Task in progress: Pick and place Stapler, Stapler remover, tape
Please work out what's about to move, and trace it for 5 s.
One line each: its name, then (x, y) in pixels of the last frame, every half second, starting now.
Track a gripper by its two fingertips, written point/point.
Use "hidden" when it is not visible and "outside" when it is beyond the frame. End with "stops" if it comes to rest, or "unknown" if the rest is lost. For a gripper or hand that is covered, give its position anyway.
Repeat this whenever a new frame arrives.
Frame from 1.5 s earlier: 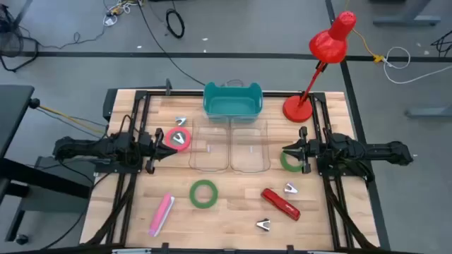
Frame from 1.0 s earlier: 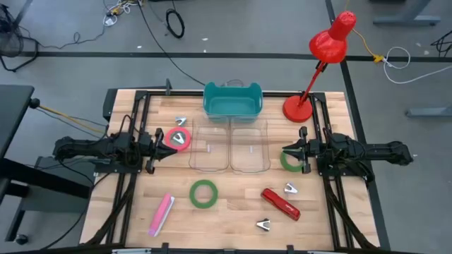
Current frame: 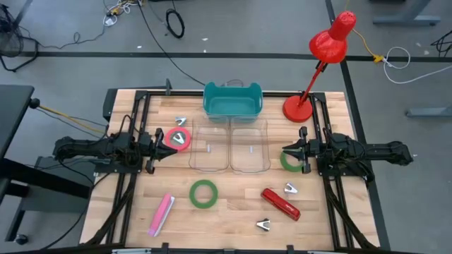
robot's right gripper: (283, 151)/(283, 148) (283, 151)/(283, 148) (283, 151)/(283, 148) (283, 151)/(283, 148) (289, 145)/(289, 142) (302, 137)/(302, 134) (318, 120)/(317, 118) (319, 115)/(319, 112) (317, 112)/(317, 109) (304, 122)/(304, 119) (303, 123)/(303, 120)

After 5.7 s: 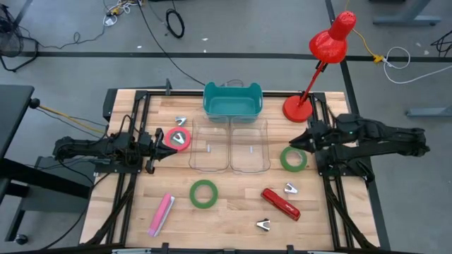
robot's right gripper: (289, 146)/(289, 143) (289, 155)/(288, 153) (297, 153)/(296, 151) (296, 156)/(296, 154) (298, 164)/(298, 161) (299, 175)/(299, 173) (298, 178)/(297, 171) (297, 182)/(296, 170) (293, 177)/(295, 165) (289, 174)/(291, 163) (288, 172)/(291, 161)

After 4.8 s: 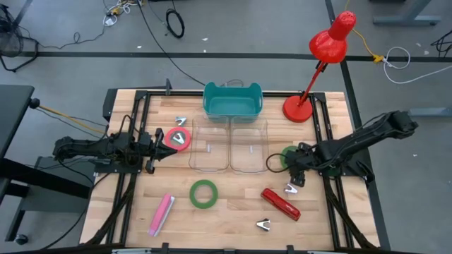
green tape roll: (294, 159) (294, 159) (294, 159) (294, 158) (295, 159) (293, 155) (289, 150) (283, 142) (275, 136) (268, 140) (261, 139)
robot's right gripper: (289, 174)/(292, 162) (287, 172)/(290, 162) (287, 172)/(291, 162) (288, 171)/(290, 166) (288, 171)/(290, 167) (286, 171)/(288, 167) (284, 165)/(285, 161) (277, 156)/(278, 152) (271, 151)/(271, 147) (267, 155)/(266, 150) (253, 145)/(253, 140)

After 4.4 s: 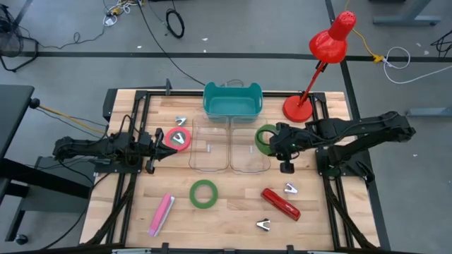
green tape roll: (269, 140) (262, 139) (256, 139) (249, 138) (249, 143) (248, 149) (246, 153) stops
robot's right gripper: (268, 155)/(268, 151) (256, 146)/(255, 141) (250, 147)/(249, 142) (249, 150)/(248, 145) (248, 156)/(248, 152) (248, 157)/(248, 151) (247, 157)/(247, 147) (254, 152)/(255, 142) (276, 157)/(276, 147) (292, 159)/(291, 149) (298, 176)/(300, 166)

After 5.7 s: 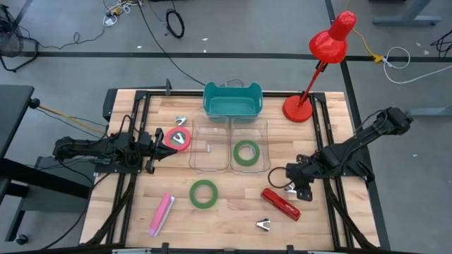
lavender staple remover: (291, 188) (291, 188) (291, 188) (291, 188) (291, 188) (290, 188) (282, 188) (273, 182) (261, 169) (243, 148) (225, 132)
robot's right gripper: (293, 190)/(294, 180) (293, 190)/(294, 180) (290, 186)/(292, 177) (289, 186)/(291, 179) (290, 185)/(290, 182) (289, 184)/(289, 184) (284, 189)/(284, 189) (269, 179)/(269, 178) (258, 164)/(258, 164) (241, 143)/(241, 143) (221, 123)/(221, 123)

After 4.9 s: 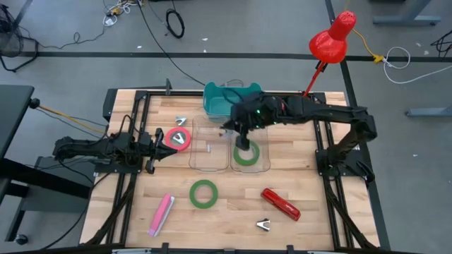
lavender staple remover: (226, 133) (219, 130) (215, 135) (213, 144) (212, 148) stops
robot's right gripper: (224, 127)/(224, 126) (216, 122)/(216, 121) (213, 130)/(213, 130) (211, 139)/(211, 139) (210, 145)/(210, 145) (210, 145)/(210, 144) (210, 148)/(211, 143) (212, 145)/(213, 140) (215, 143)/(216, 137) (234, 139)/(235, 133) (250, 147)/(250, 141)

